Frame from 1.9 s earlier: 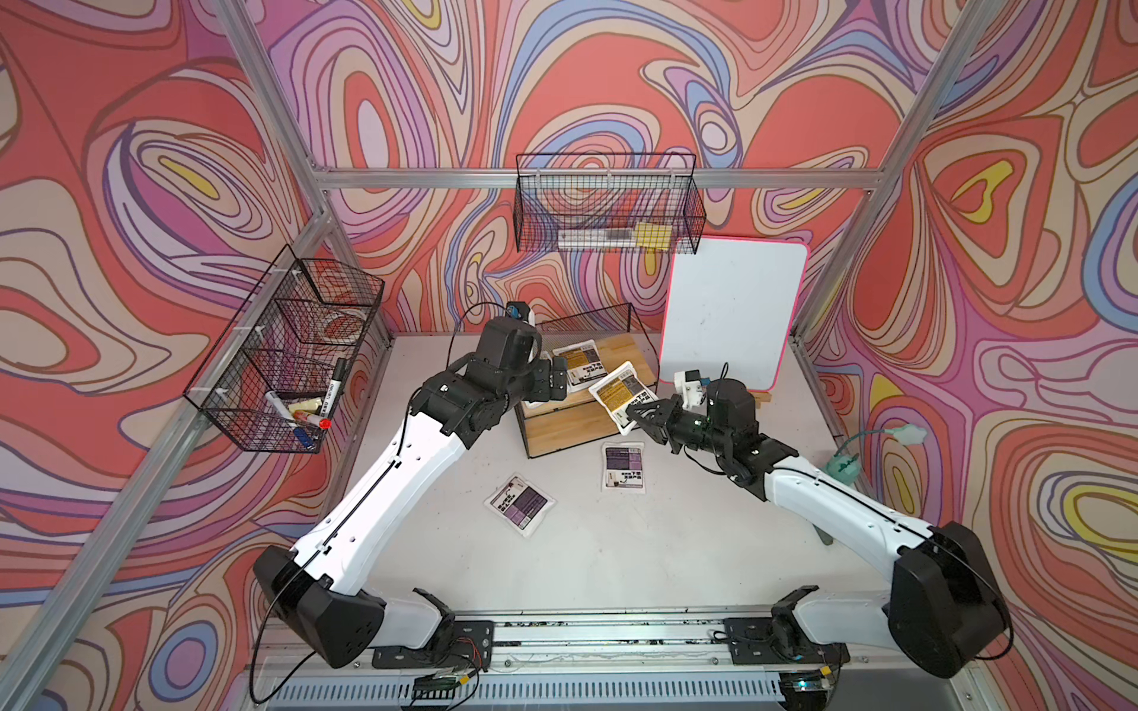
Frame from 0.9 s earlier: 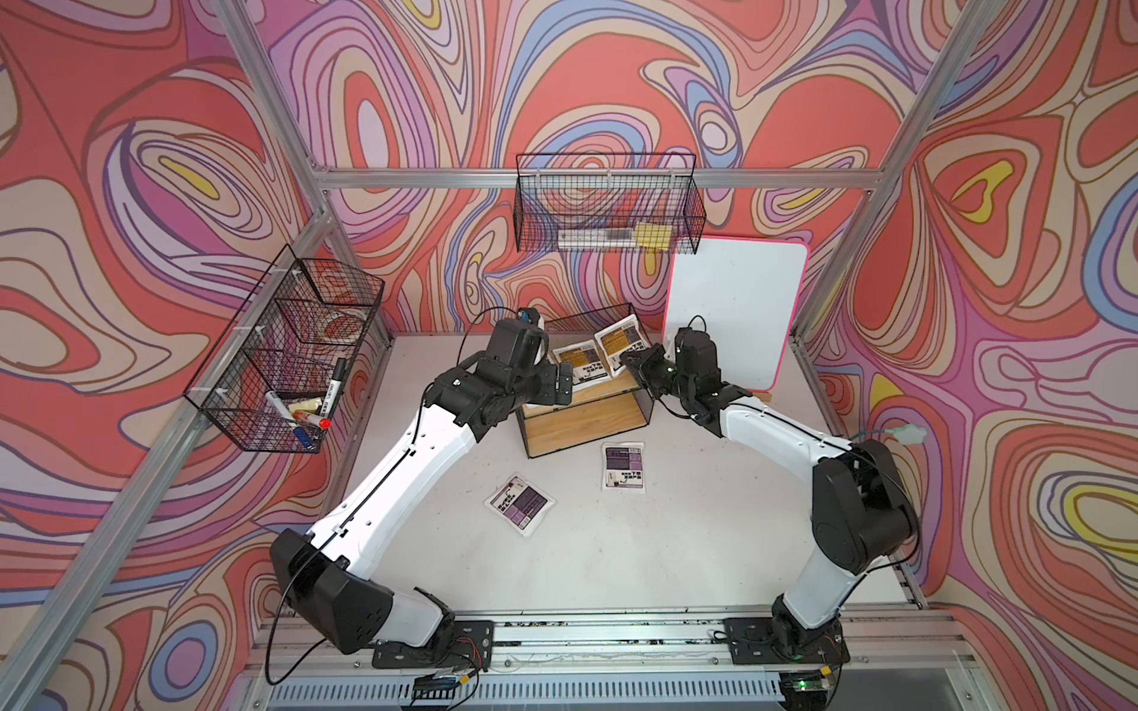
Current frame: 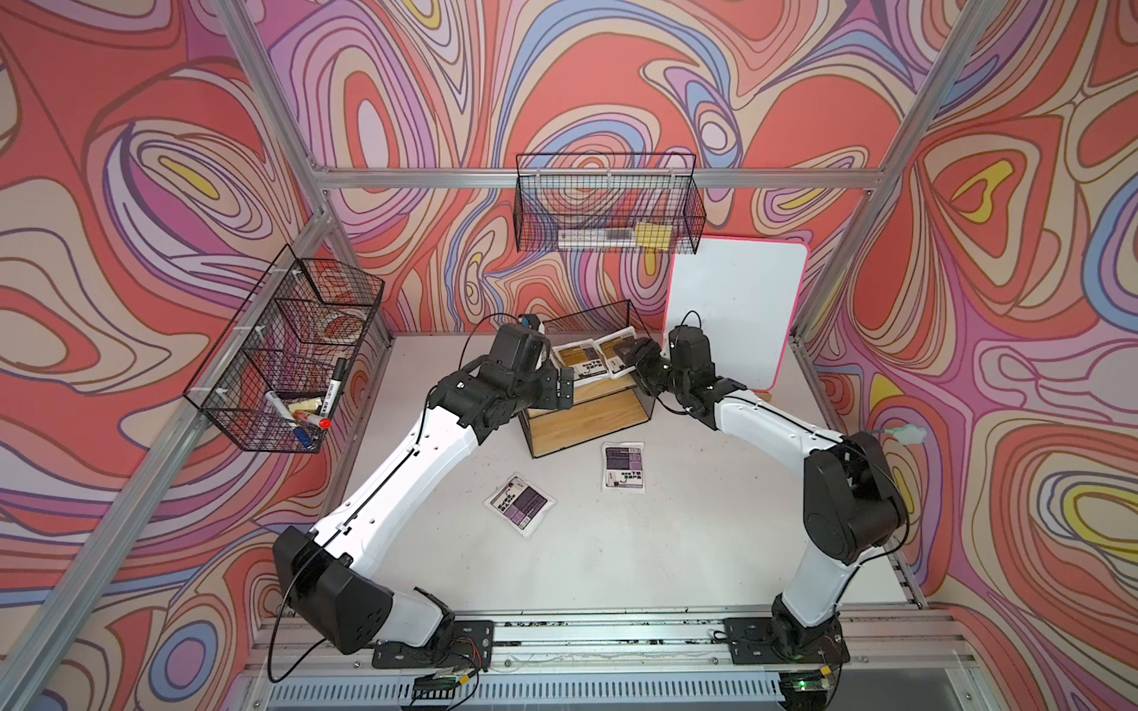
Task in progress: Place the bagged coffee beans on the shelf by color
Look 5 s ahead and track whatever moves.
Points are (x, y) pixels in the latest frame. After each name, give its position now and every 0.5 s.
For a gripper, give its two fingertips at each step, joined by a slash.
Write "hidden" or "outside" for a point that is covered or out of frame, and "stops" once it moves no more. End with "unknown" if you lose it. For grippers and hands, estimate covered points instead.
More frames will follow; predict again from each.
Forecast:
purple coffee bag: (622, 466) (622, 466) (622, 466) (622, 466) (622, 466) (622, 466) (606, 480) stops
robot's left gripper: (525, 380)/(572, 381) (526, 381)/(573, 381) (520, 388)/(567, 388) (498, 438)/(545, 435) (516, 475)/(560, 477) (522, 474)/(566, 477) (525, 474)/(569, 478) (536, 477)/(579, 486) (550, 465)/(590, 480) stops
robot's right gripper: (616, 347)/(629, 367) (626, 351)/(641, 375) (632, 361)/(648, 384) (640, 414)/(659, 436) (635, 454)/(657, 471) (620, 438)/(640, 453) (590, 447)/(611, 459) (611, 450)/(631, 463) (628, 500)/(647, 518) (620, 494)/(637, 512) (613, 481)/(625, 497)

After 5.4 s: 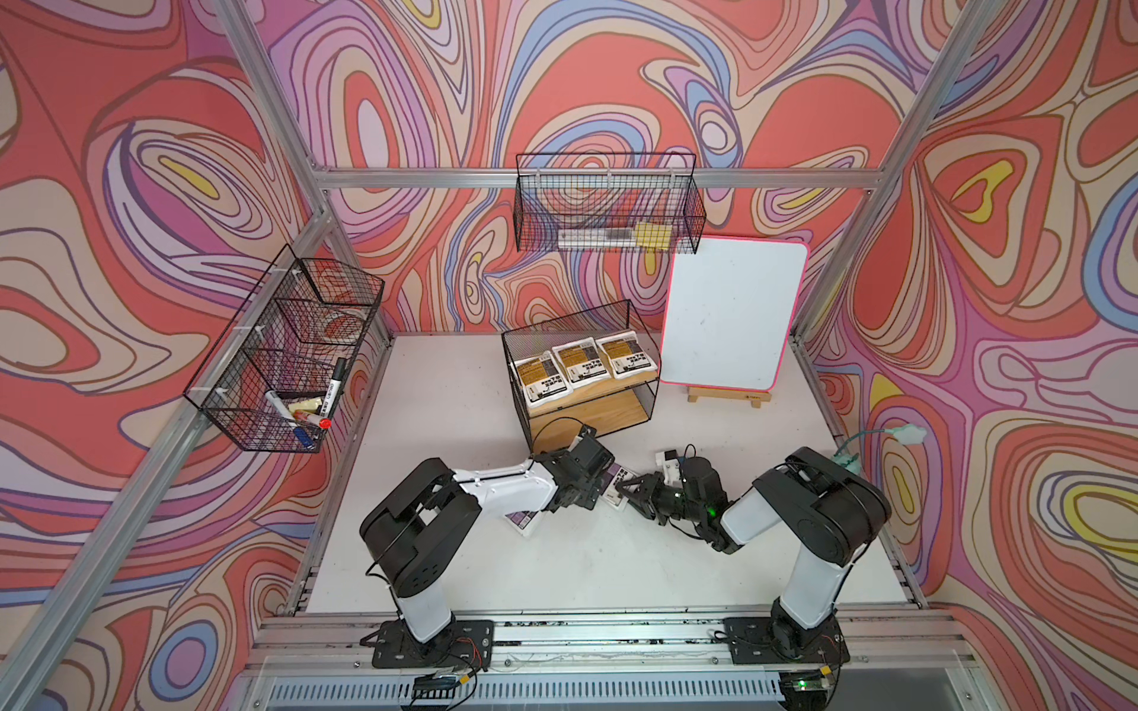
purple coffee bag: (608, 482) (613, 483) (614, 481) (603, 461) (588, 437) (574, 424) (564, 421) (556, 423) stops
robot's left gripper: (552, 467)/(590, 483) (549, 459)/(591, 471) (524, 459)/(572, 462) (483, 464)/(530, 453) (474, 465)/(518, 449) (469, 474)/(512, 456) (469, 474)/(512, 457) (468, 478)/(510, 460) (468, 479)/(510, 461) (467, 485)/(510, 468) (466, 521)/(508, 503)
robot's right gripper: (617, 488)/(622, 496) (624, 495)/(625, 497) (627, 494)/(628, 496) (620, 477)/(621, 478) (592, 448)/(592, 450) (575, 430)/(575, 431) (561, 425)/(561, 427) (551, 415)/(555, 430) (549, 415)/(555, 437) (558, 435)/(571, 457) (574, 450)/(596, 464)

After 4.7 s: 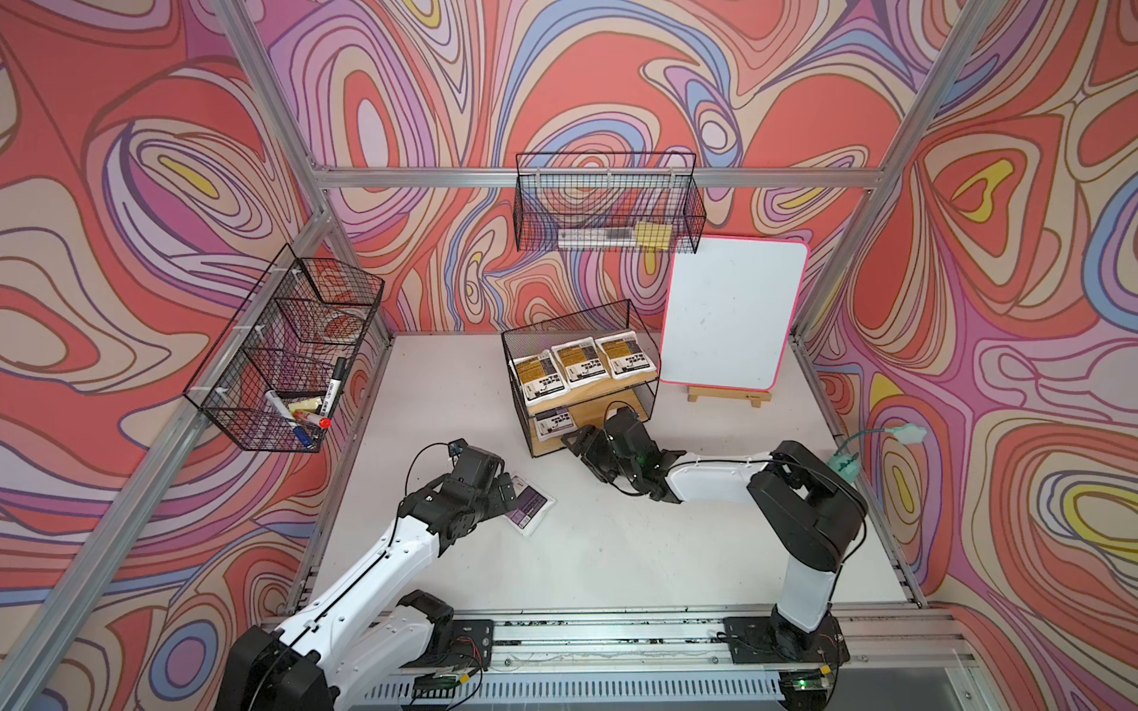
purple coffee bag: (521, 503) (522, 503) (523, 504) (537, 501) (585, 494) (582, 493) (567, 487) (554, 482) stops
robot's left gripper: (466, 505)/(509, 488) (465, 537)/(507, 519) (491, 516)/(531, 503) (516, 503)/(554, 493) (569, 492)/(606, 494) (552, 476)/(592, 480) (498, 484)/(543, 478) (485, 494)/(530, 485) (489, 499)/(532, 490) stops
robot's right gripper: (564, 439)/(582, 458) (577, 466)/(601, 478) (593, 478)/(618, 489) (606, 487)/(630, 500) (617, 487)/(641, 502) (603, 481)/(626, 494) (559, 497)/(581, 502) (543, 506)/(563, 510) (573, 471)/(591, 481) (562, 462)/(578, 472) (553, 463)/(562, 469)

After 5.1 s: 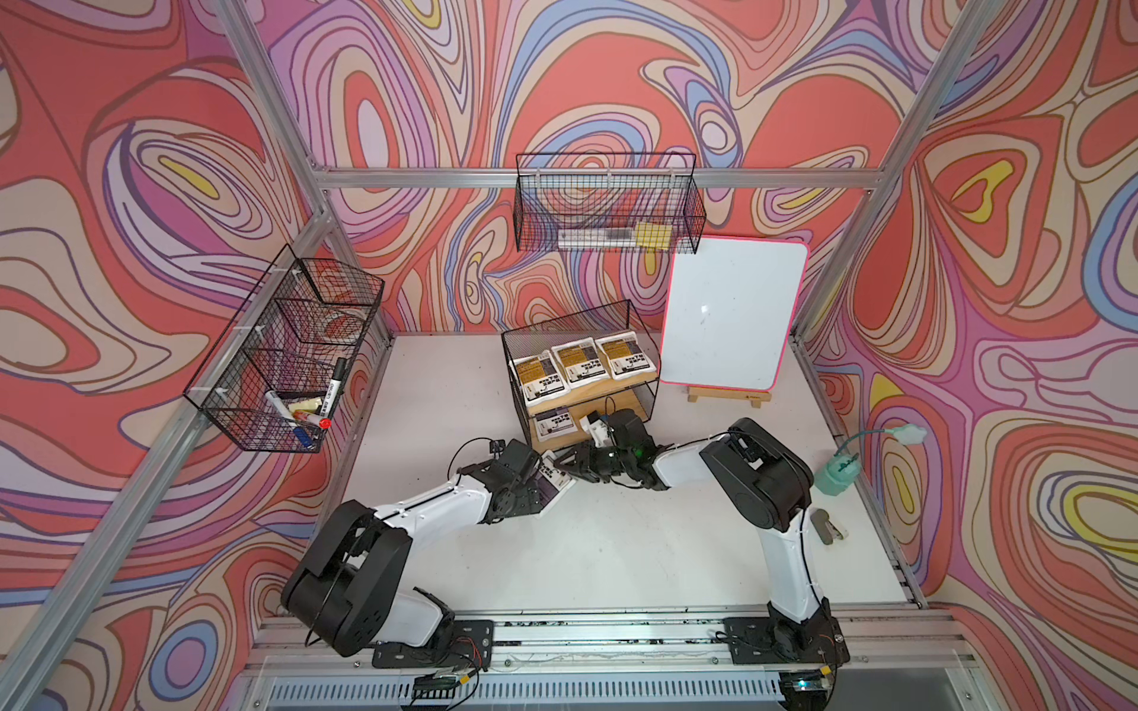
purple coffee bag: (548, 482) (558, 503) (587, 498) (608, 457) (614, 432) (608, 422) (605, 414) stops
robot's left gripper: (488, 505)/(530, 496) (486, 504)/(529, 495) (490, 495)/(533, 486) (492, 488)/(535, 478) (496, 478)/(538, 465) stops
robot's right gripper: (555, 465)/(562, 470) (573, 487)/(574, 488) (608, 494)/(609, 496) (632, 455)/(632, 456) (639, 436)/(640, 438) (634, 422)/(634, 424) (625, 423)/(626, 425) (620, 413)/(619, 422) (612, 404)/(613, 422) (604, 402)/(606, 419) (609, 409)/(615, 436)

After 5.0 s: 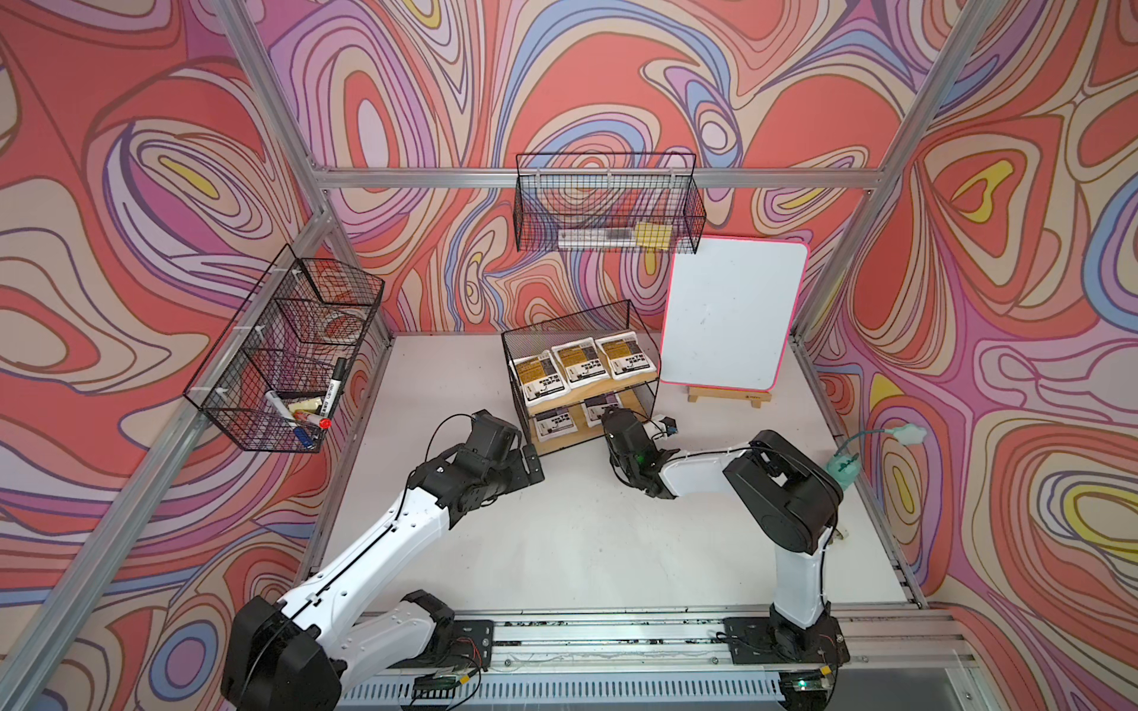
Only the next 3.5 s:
robot's left gripper: (498, 479)/(539, 462) (487, 470)/(530, 454) (466, 431)/(514, 422) (448, 402)/(498, 407) (447, 420)/(491, 422) stops
robot's right gripper: (609, 409)/(615, 436) (633, 422)/(647, 452) (672, 405)/(704, 432) (741, 371)/(785, 393) (746, 399)/(793, 413) (727, 414)/(771, 422) (718, 410)/(759, 413) (717, 410)/(758, 413)

